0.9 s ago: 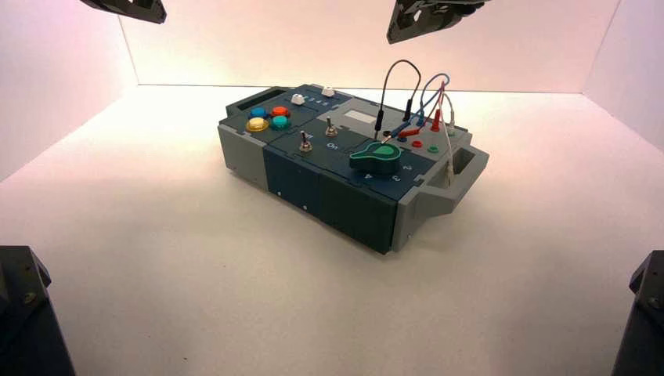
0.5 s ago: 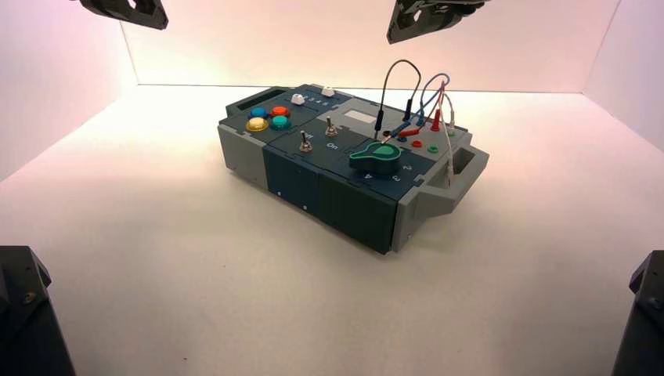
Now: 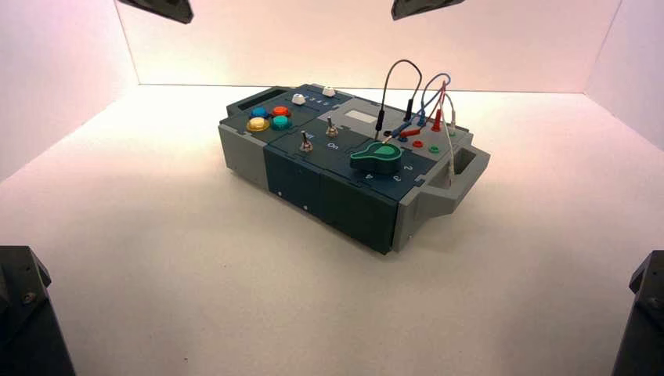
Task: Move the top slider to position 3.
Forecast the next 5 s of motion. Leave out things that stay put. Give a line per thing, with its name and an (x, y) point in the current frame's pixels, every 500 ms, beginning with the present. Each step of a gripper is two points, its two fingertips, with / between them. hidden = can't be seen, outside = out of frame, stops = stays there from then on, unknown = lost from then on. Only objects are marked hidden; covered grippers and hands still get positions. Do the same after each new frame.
robot's left gripper: (183, 13)/(183, 13) (223, 7)/(223, 7) (276, 36)/(276, 36) (312, 65)/(312, 65) (331, 76)/(331, 76) (338, 82)/(338, 82) (339, 87)/(339, 87) (338, 85)/(339, 85) (337, 85)/(337, 85) stops
robot's right gripper: (402, 7)/(402, 7) outside (423, 19)/(423, 19) (454, 31)/(454, 31) (461, 34)/(461, 34) (467, 31)/(467, 31) stops

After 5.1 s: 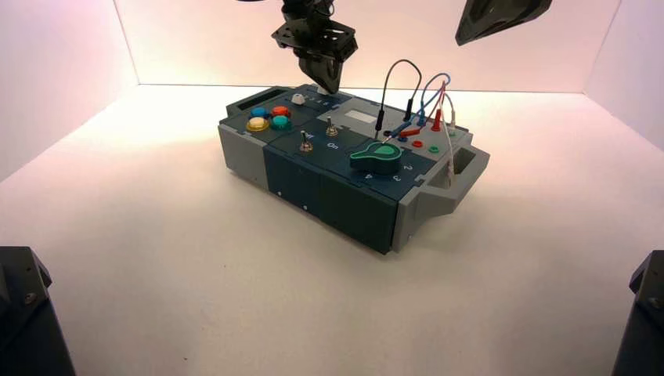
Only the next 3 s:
robot's left gripper: (333, 84)/(333, 84) (333, 84)/(333, 84) (332, 84)/(332, 84) (334, 74)/(334, 74) (329, 55)/(330, 55) (318, 49)/(318, 49) (305, 60)/(305, 60)
robot's right gripper: (467, 33)/(467, 33) (467, 35)/(467, 35) (466, 36)/(466, 36) (466, 35)/(466, 35) (467, 37)/(467, 37) (467, 38)/(467, 38) (474, 47)/(474, 47)

